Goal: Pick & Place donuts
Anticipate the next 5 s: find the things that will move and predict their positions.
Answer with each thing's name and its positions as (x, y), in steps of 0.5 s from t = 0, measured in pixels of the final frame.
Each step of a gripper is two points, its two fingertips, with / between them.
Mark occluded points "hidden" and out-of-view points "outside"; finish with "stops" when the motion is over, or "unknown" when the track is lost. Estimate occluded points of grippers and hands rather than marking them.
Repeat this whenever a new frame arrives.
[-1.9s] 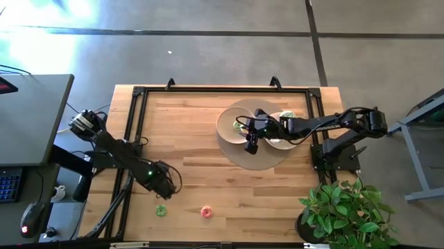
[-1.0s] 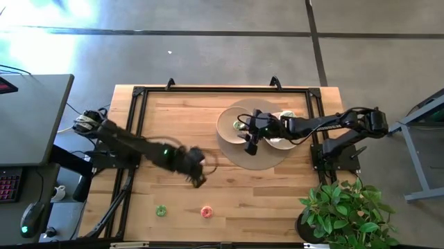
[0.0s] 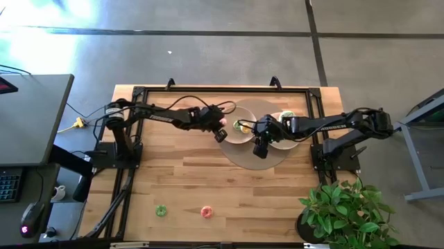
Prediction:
small pink donut: (222, 121) (224, 125) (225, 129) (225, 129) (225, 129) (225, 129) (225, 129) (225, 129) (225, 129) (225, 129) hidden
robot's left gripper: (223, 124)/(224, 125) (223, 123)/(225, 126) (223, 126)/(225, 129) (193, 124)/(195, 129) (177, 121)/(178, 126) (178, 122)/(179, 127) (177, 121)/(179, 126) (177, 121)/(179, 126) (177, 121)/(179, 126) (177, 121)/(179, 126) (175, 158)/(175, 162)
robot's right gripper: (251, 141)/(253, 136) (251, 141)/(253, 136) (249, 145)/(250, 140) (228, 174)/(228, 168) (211, 197)/(211, 191) (207, 216)/(206, 210) (208, 216)/(207, 215) (215, 189)/(215, 189) (232, 136)/(232, 136) (232, 125)/(232, 125) (215, 146)/(215, 141)

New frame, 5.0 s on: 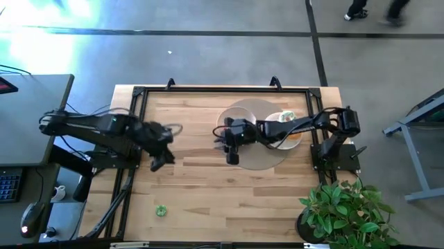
small green donut: (161, 210) (161, 210) hidden (169, 210) (210, 158) (222, 117) (226, 113) (227, 116) stops
robot's left gripper: (175, 158)/(175, 162) (171, 198)/(170, 203) (159, 205)/(159, 210) (167, 208)/(167, 208) (206, 160)/(206, 160) (222, 112)/(222, 112) (223, 114)/(224, 116) (212, 105)/(214, 109) (174, 114)/(175, 119) (164, 125)/(164, 129) (166, 127)/(167, 131)
robot's right gripper: (215, 146)/(215, 141) (215, 144)/(216, 136) (214, 143)/(215, 135) (214, 143)/(215, 135) (245, 139)/(246, 133) (259, 137)/(261, 130) (259, 137)/(261, 130) (271, 125)/(272, 118) (286, 128)/(287, 122) (288, 132)/(289, 126) (280, 136)/(281, 130)

